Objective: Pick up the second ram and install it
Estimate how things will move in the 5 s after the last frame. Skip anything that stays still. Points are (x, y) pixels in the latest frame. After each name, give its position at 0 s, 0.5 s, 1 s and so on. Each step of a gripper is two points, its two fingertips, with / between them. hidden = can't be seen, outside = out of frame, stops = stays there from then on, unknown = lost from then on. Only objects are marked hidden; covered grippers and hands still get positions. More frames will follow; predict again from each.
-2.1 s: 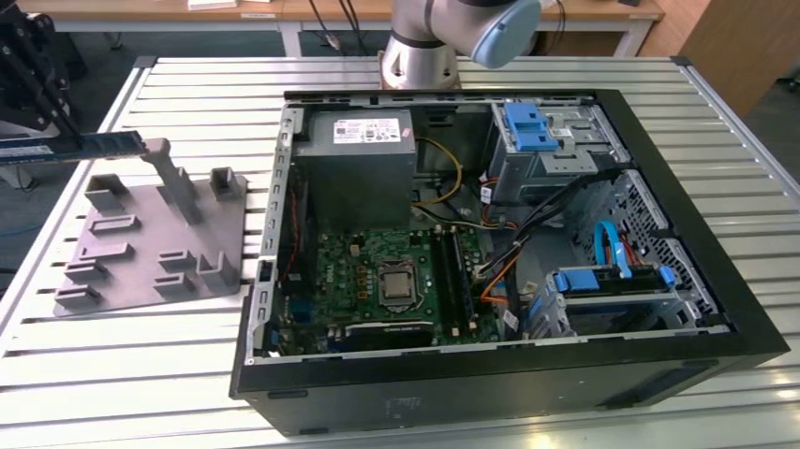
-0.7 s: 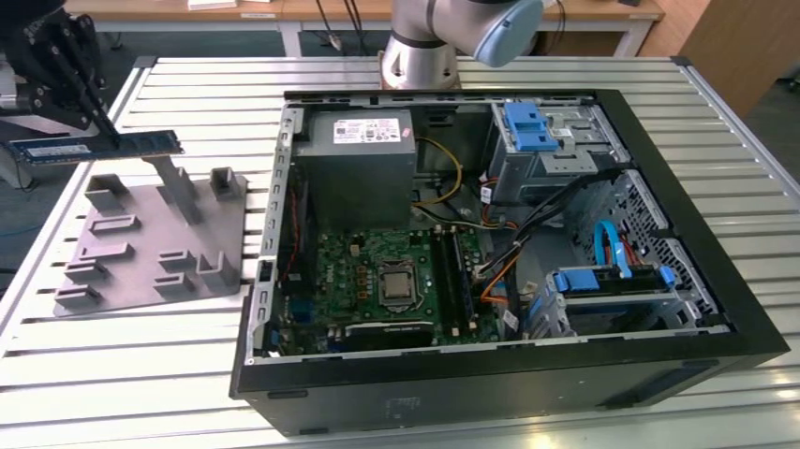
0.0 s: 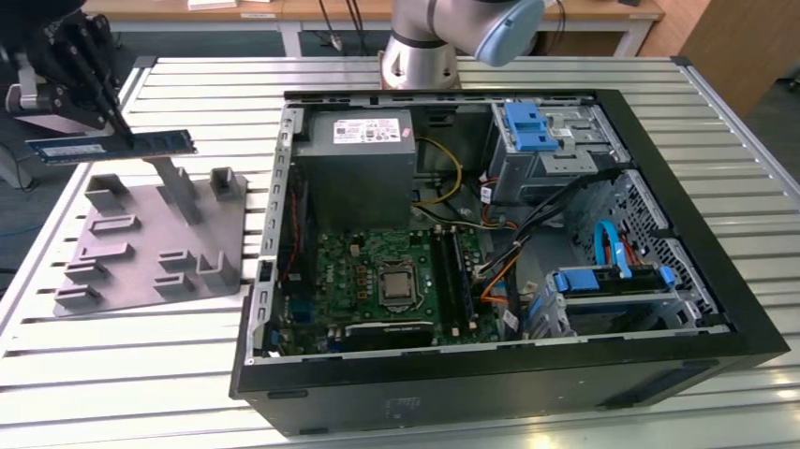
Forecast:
blue RAM stick: (111, 147) (122, 146) (133, 146) (144, 146) (153, 146) (162, 145) (171, 145) (181, 145) (190, 145) (203, 144) (222, 143)
gripper: (127, 150)/(126, 153) (138, 149)/(137, 152) (148, 149)/(147, 152) (157, 149)/(157, 152) (167, 149)/(166, 151) (175, 149)/(174, 151) (183, 148)/(183, 151) (192, 148)/(192, 151) (202, 148)/(201, 151) (216, 147)/(216, 150) (236, 147)/(236, 150)

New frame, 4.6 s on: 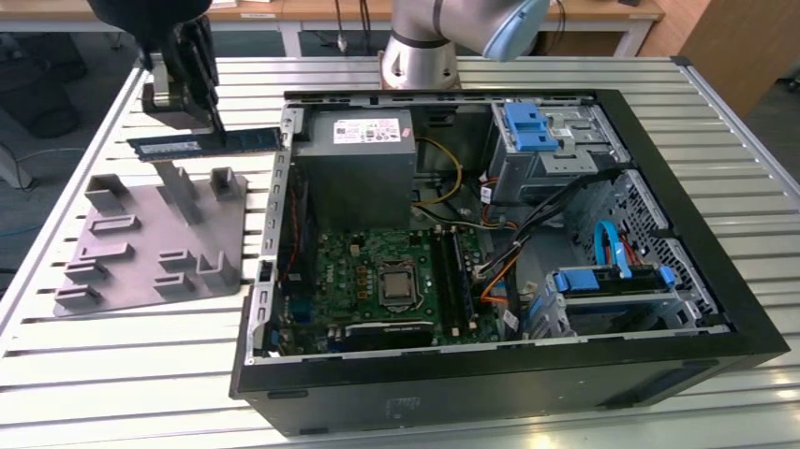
blue RAM stick: (206, 143) (226, 143) (250, 142) (268, 142) (286, 142) (303, 141) (322, 141) (343, 140) (364, 140) (390, 140) (409, 140)
gripper: (220, 147)/(220, 150) (240, 147)/(240, 150) (259, 146)/(259, 149) (277, 146)/(276, 149) (294, 145)/(294, 148) (313, 145)/(313, 148) (336, 144)/(336, 147) (358, 144)/(359, 147) (377, 144)/(378, 146) (398, 143)/(399, 146) (419, 143)/(420, 146)

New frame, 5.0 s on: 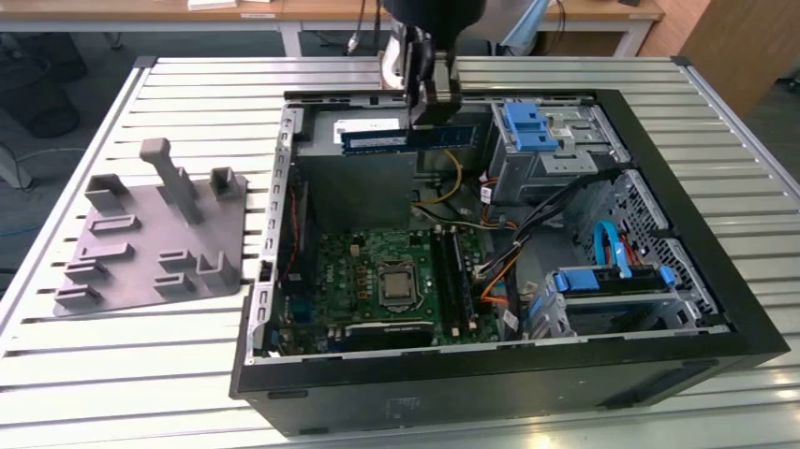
blue RAM stick: (409, 140) (421, 140) (429, 141) (429, 144) (429, 147) (430, 150) (430, 151) (431, 155) (432, 160) (434, 169) (435, 178)
gripper: (419, 143)/(420, 146) (435, 143)/(436, 146) (436, 143)/(437, 146) (436, 147)/(437, 149) (436, 150)/(437, 153) (436, 154)/(437, 156) (436, 155)/(436, 158) (436, 158)/(436, 161) (439, 164)/(440, 167) (442, 174)/(442, 177) (441, 181)/(441, 184)

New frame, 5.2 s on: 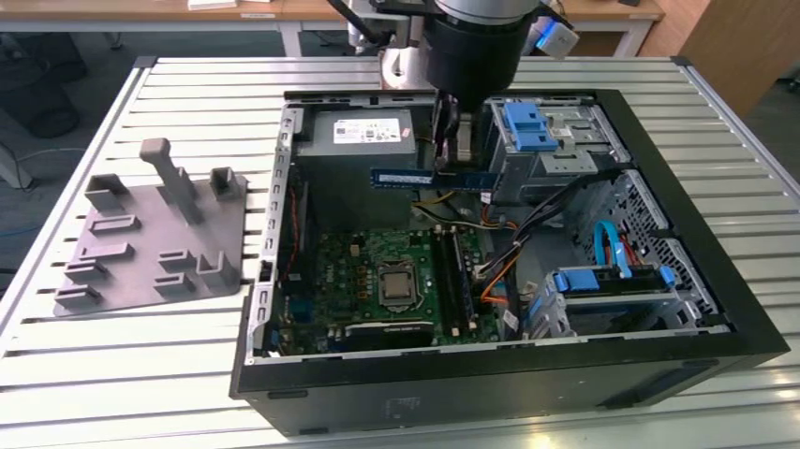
blue RAM stick: (435, 180) (435, 184) (435, 188) (434, 191) (433, 193) (433, 195) (432, 197) (431, 199) (431, 202) (432, 207) (432, 214)
gripper: (441, 183)/(441, 186) (441, 187)/(441, 190) (440, 191)/(440, 194) (440, 194)/(440, 197) (440, 196)/(440, 199) (439, 199)/(439, 202) (439, 201)/(439, 204) (439, 203)/(439, 206) (438, 205)/(439, 208) (438, 209)/(438, 211) (439, 218)/(439, 221)

